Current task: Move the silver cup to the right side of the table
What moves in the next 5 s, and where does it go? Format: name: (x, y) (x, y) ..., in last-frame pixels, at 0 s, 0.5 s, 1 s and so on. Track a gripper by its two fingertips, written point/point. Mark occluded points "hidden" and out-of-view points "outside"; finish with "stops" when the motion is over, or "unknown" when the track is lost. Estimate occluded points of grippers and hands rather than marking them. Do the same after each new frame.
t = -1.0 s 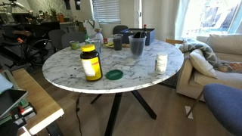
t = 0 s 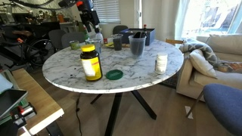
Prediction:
silver cup: (95, 47) (95, 47) (95, 47) (96, 47) (97, 47) (101, 43) (108, 37) (121, 33) (135, 37) (148, 42) (148, 45)
gripper: (98, 33)/(90, 33) (99, 36)/(92, 34) (102, 38)/(97, 35) (101, 45)/(99, 43) (102, 44)/(101, 44) (105, 38)/(104, 38) (106, 27)/(106, 26) (119, 23)/(119, 23) (135, 32)/(135, 32) (148, 37)/(148, 37) (150, 39)/(150, 38)

